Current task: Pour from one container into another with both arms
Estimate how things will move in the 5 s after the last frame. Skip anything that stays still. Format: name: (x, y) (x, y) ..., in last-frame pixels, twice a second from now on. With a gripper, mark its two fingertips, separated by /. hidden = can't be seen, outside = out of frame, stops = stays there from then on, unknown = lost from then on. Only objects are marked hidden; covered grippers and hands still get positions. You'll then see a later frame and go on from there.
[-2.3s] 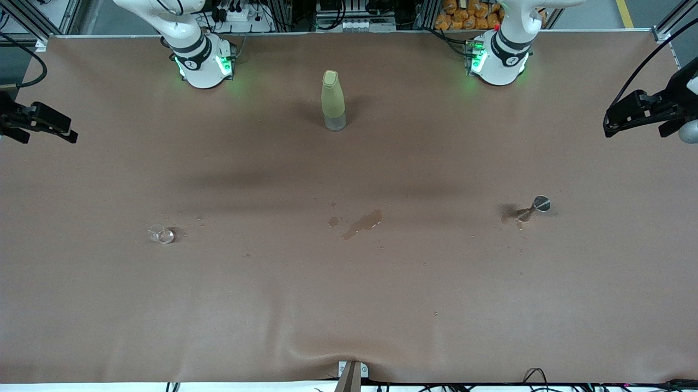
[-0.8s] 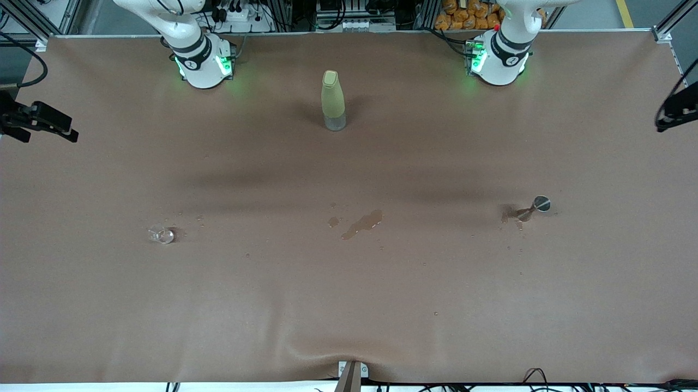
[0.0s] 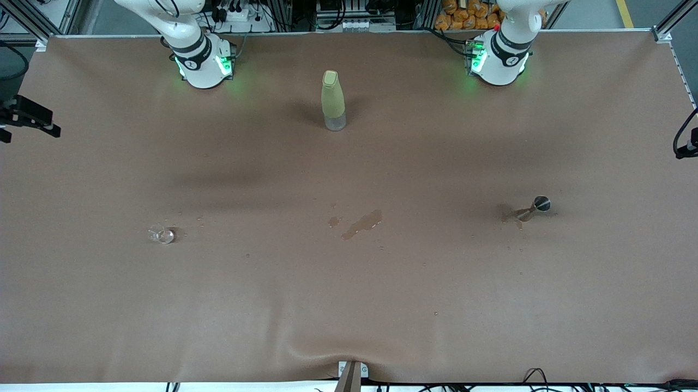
robot's left gripper: (677, 157)/outside (668, 174)/outside (654, 190)/(672, 221) (623, 200)/(633, 233) (583, 197)/(587, 230) (557, 201)/(559, 232) (545, 203)/(548, 232) (540, 204)/(543, 233) (532, 205)/(534, 230) (530, 211)/(531, 223) (532, 214)/(532, 220)
robot's right gripper: (12, 139)/(59, 134) outside/(24, 127) outside outside outside/(5, 161) (42, 224)/(54, 191) (84, 237)/(94, 207) (111, 242)/(122, 215) (120, 242)/(132, 215) (130, 238)/(142, 212) (136, 240)/(150, 215)

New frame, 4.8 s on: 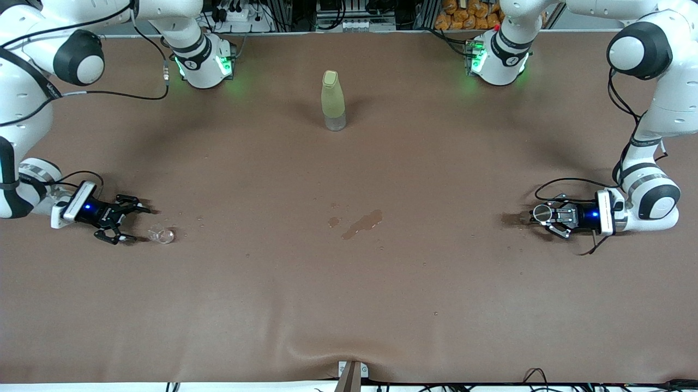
small clear glass: (161, 235) (161, 235) (161, 235) (163, 236) (164, 237) (167, 237) (171, 237) (178, 236) (182, 228) (191, 208) (217, 195)
steel jigger: (536, 216) (542, 222) (535, 239) (466, 243) (394, 247) (357, 243) (342, 234) (329, 225) (324, 224) (326, 223) (324, 213)
robot's left gripper: (531, 214)/(531, 220) (536, 217)/(537, 224) (528, 238)/(529, 245) (456, 257)/(457, 264) (386, 252)/(387, 260) (345, 236)/(346, 243) (341, 233)/(342, 240) (326, 225)/(327, 232) (320, 222)/(321, 229) (325, 228)/(326, 234) (320, 214)/(320, 221)
robot's right gripper: (134, 239)/(147, 214) (137, 243)/(152, 218) (147, 249)/(162, 224) (156, 254)/(170, 228) (163, 257)/(177, 232) (176, 250)/(180, 242) (187, 248)/(189, 243) (195, 246)/(197, 240) (204, 235)/(205, 229) (210, 210)/(211, 203) (241, 201)/(242, 194)

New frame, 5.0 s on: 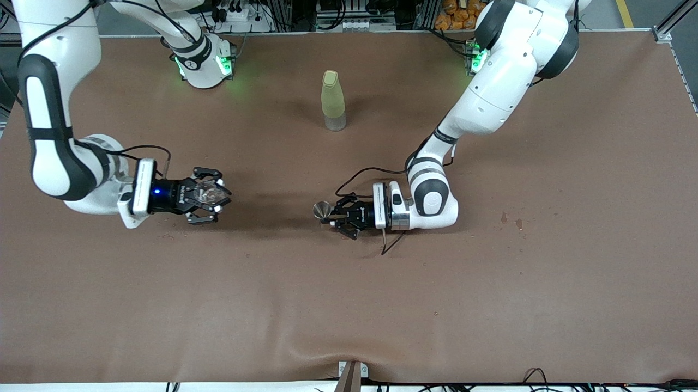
small clear glass: (213, 195) (252, 197) (280, 194) (307, 191) (318, 191) (322, 190) (325, 189) (325, 188) (323, 186) (325, 185) (328, 183)
robot's right gripper: (238, 201)/(238, 194) (279, 205)/(280, 198) (311, 202)/(313, 195) (331, 200)/(333, 194) (344, 200)/(346, 193) (343, 203)/(345, 197) (349, 198)/(351, 192) (349, 198)/(351, 192) (348, 195)/(349, 189) (349, 192)/(350, 186) (352, 189)/(353, 184)

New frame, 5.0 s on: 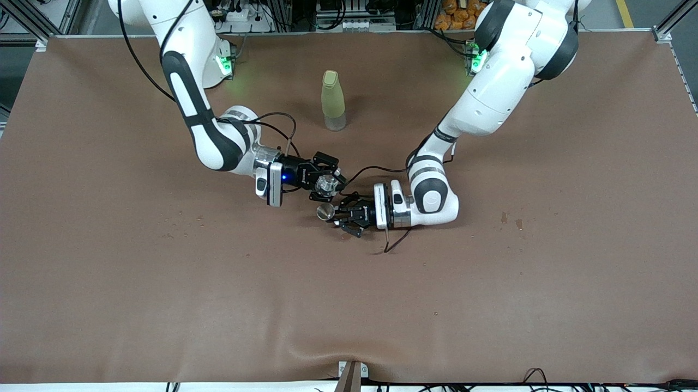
small clear glass: (328, 183) (328, 183) (330, 183) (331, 182) (332, 182) (332, 182) (334, 182) (336, 182) (335, 182) (311, 182) (252, 186)
steel jigger: (326, 215) (328, 216) (328, 215) (330, 212) (333, 209) (333, 209) (332, 208) (332, 207) (334, 206) (344, 208) (368, 227)
robot's left gripper: (325, 215)/(325, 221) (326, 215)/(327, 222) (327, 214)/(327, 221) (328, 209)/(328, 216) (331, 209)/(331, 215) (330, 209)/(331, 215) (330, 208)/(330, 215) (328, 207)/(329, 213) (330, 206)/(330, 212) (333, 202)/(333, 208) (357, 223)/(358, 230)
robot's right gripper: (352, 189)/(353, 184) (353, 188)/(354, 183) (356, 185)/(356, 181) (357, 183)/(358, 179) (358, 182)/(358, 180) (358, 182)/(358, 180) (360, 180)/(359, 179) (361, 179)/(361, 178) (361, 180)/(361, 179) (350, 184)/(350, 180) (285, 185)/(285, 179)

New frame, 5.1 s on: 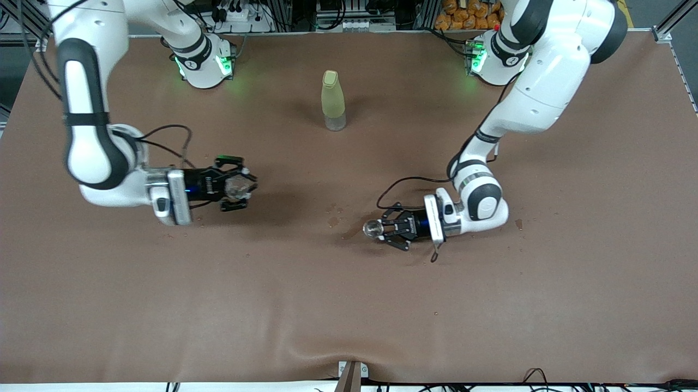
small clear glass: (239, 187) (191, 187) (156, 190) (154, 196) (175, 203) (185, 211) (193, 217) stops
steel jigger: (373, 231) (438, 230) (495, 227) (509, 222) (515, 223) stops
robot's left gripper: (365, 229)/(366, 236) (429, 237)/(430, 245) (498, 225)/(499, 232) (504, 221)/(506, 227) (511, 221)/(513, 227) (511, 217)/(513, 228) (516, 213)/(518, 227) (536, 211)/(537, 225) (569, 212)/(570, 231) (602, 203)/(609, 228) (623, 197)/(646, 225)
robot's right gripper: (268, 186)/(267, 180) (212, 192)/(212, 185) (176, 195)/(177, 189) (174, 202)/(175, 197) (199, 209)/(200, 204) (209, 217)/(209, 212) (210, 223)/(211, 218) (209, 226)/(211, 213) (203, 233)/(207, 207) (181, 229)/(184, 202) (136, 226)/(139, 198)

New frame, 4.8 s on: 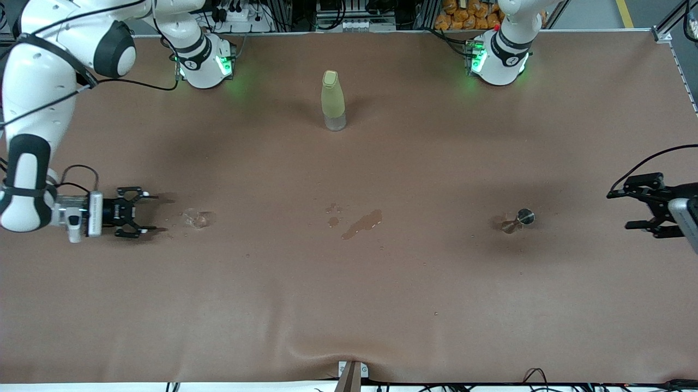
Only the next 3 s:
robot's left gripper: (607, 198)/(624, 225) (636, 190)/(670, 213) (615, 187)/(657, 198) (609, 188)/(650, 192) (621, 184)/(665, 184) (603, 155)/(652, 157) (594, 138)/(643, 141)
robot's right gripper: (156, 228)/(158, 199) (112, 218)/(117, 190) (73, 199)/(87, 173) (59, 182)/(81, 159) (49, 159)/(82, 143) (40, 131)/(83, 121) (31, 127)/(75, 122)

